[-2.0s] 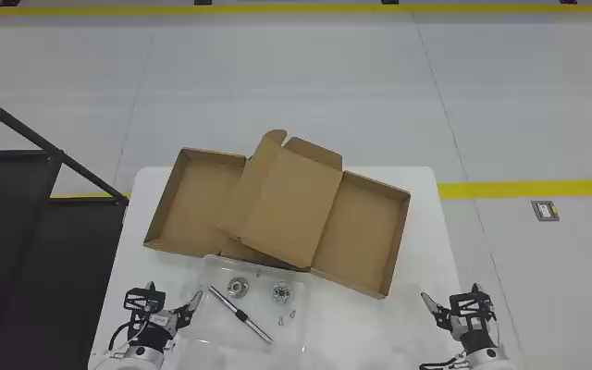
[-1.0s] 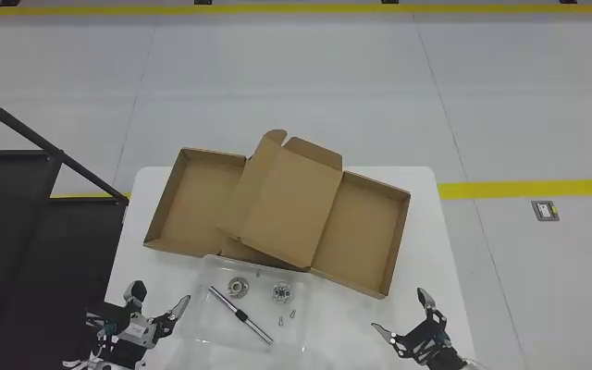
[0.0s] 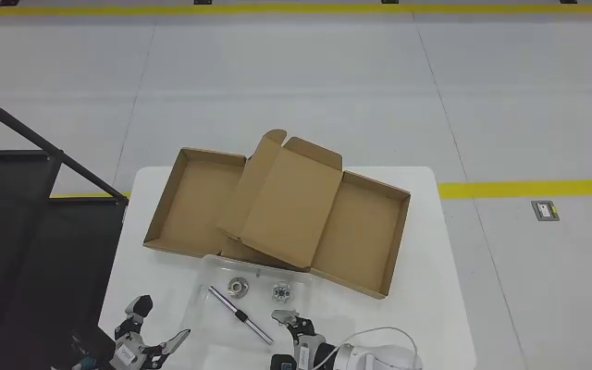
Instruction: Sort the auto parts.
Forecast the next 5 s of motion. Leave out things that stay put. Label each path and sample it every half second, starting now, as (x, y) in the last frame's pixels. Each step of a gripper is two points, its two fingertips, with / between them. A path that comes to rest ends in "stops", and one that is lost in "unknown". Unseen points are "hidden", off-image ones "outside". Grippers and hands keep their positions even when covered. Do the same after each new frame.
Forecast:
perforated metal cylinder: (282, 293) (282, 293) (282, 293) (282, 293) (282, 293) (277, 290) (259, 289) (264, 271) (293, 215) (327, 205) (355, 199)
robot's right gripper: outside/(277, 307) outside/(277, 307) (266, 342)/(266, 280) (270, 333)/(271, 275) (274, 331)/(276, 274) (269, 307)/(271, 284) (242, 303)/(248, 274) (248, 280)/(258, 253) (292, 230)/(308, 198) (332, 191)/(351, 178) (344, 194)/(363, 183)

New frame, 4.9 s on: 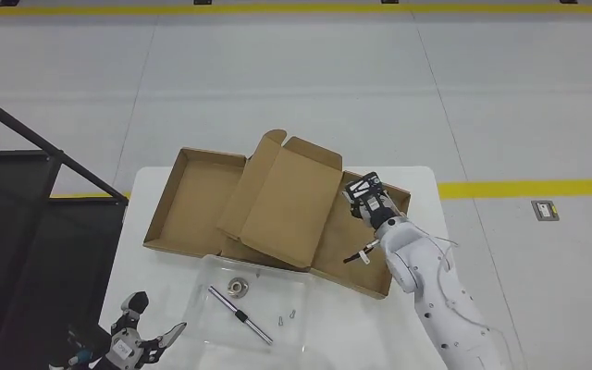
perforated metal cylinder: (355, 197) (354, 207) (352, 215) hidden (353, 214) stops
robot's right gripper: (345, 190)/(364, 180) (343, 208)/(359, 199) (340, 214)/(361, 202) (313, 224)/(353, 189) (282, 284)/(306, 225) (270, 316)/(275, 253) (271, 343)/(258, 281) (276, 345)/(262, 301) (280, 337)/(272, 312) (280, 333)/(274, 313) (274, 319)/(274, 318)

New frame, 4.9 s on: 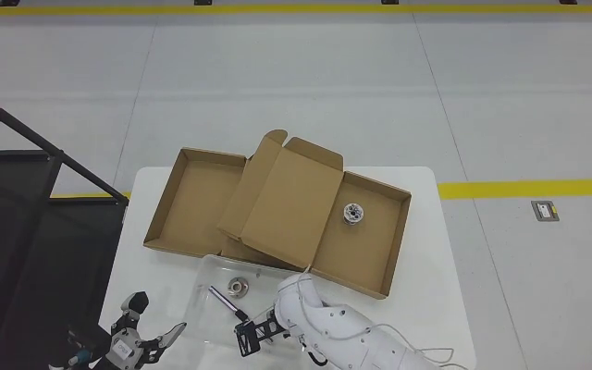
small silver bolt: hidden hidden (224, 295) (228, 297) (238, 298) (272, 267) (332, 228) (366, 236) hidden hidden (359, 229)
robot's right gripper: (277, 323)/(277, 321) (246, 302)/(246, 300) (235, 301)/(235, 299) (230, 294)/(230, 292) (242, 294)/(242, 291) (253, 279)/(254, 276) (340, 220)/(341, 218) (366, 238)/(367, 236) (360, 244)/(366, 237) (350, 239)/(366, 219) (286, 299)/(299, 244)

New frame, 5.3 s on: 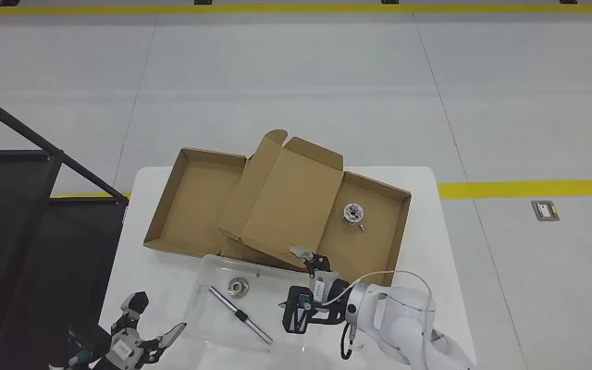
small silver bolt: (362, 228) (359, 228) (359, 234) (358, 239) stops
robot's right gripper: (279, 307)/(294, 242) (279, 325)/(282, 262) (278, 338)/(275, 279) (287, 335)/(285, 298) (293, 329)/(292, 300) (294, 322)/(294, 308) (295, 324)/(294, 307) (294, 316)/(294, 314) (264, 298)/(264, 297) (271, 284)/(272, 283) (271, 262)/(271, 261)

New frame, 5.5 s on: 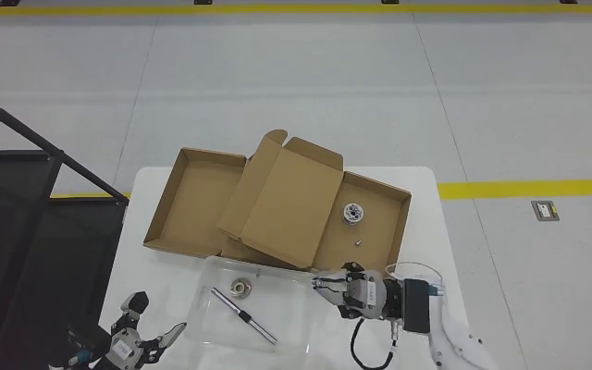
small silver bolt: (314, 283) (339, 237) hidden hidden (357, 232) (355, 226) stops
robot's left gripper: (138, 291)/(186, 328) (138, 291)/(186, 328) (138, 291)/(186, 328) (138, 291)/(186, 328) (138, 291)/(186, 328) (138, 291)/(186, 327) (178, 286)/(224, 334) (203, 280)/(243, 331) (212, 288)/(248, 335) (224, 276)/(255, 309) (228, 275)/(250, 297)
robot's right gripper: (315, 282)/(316, 281) (348, 238)/(348, 237) (372, 238)/(373, 238) (371, 234)/(379, 230) (361, 224)/(378, 214) (339, 270)/(359, 228) (334, 318)/(348, 245) (334, 318)/(348, 245) (337, 306)/(355, 238) stops

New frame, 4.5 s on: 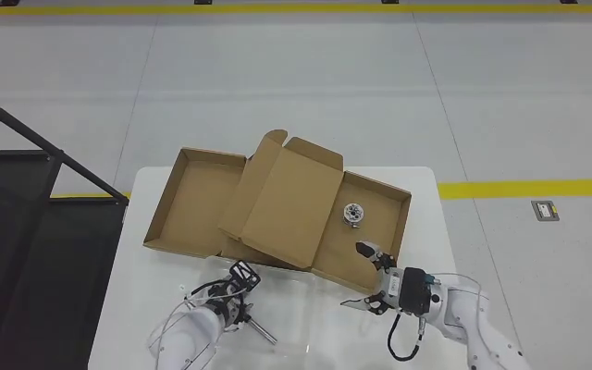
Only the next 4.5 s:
round metal flange: hidden hidden hidden hidden hidden hidden hidden (210, 280) (188, 262) (187, 230)
robot's left gripper: (224, 276)/(255, 309) (228, 275)/(250, 297) (231, 276)/(248, 294) (237, 282)/(243, 288) (238, 283)/(244, 290) (225, 290)/(233, 298) (210, 292)/(219, 299) (208, 269)/(216, 275) (183, 255)/(189, 261) (181, 226)/(189, 228)
robot's right gripper: (342, 306)/(359, 239) (340, 310)/(356, 242) (341, 310)/(357, 243) (341, 309)/(357, 243) (340, 309)/(356, 243) (334, 309)/(349, 243) (327, 311)/(340, 245) stops

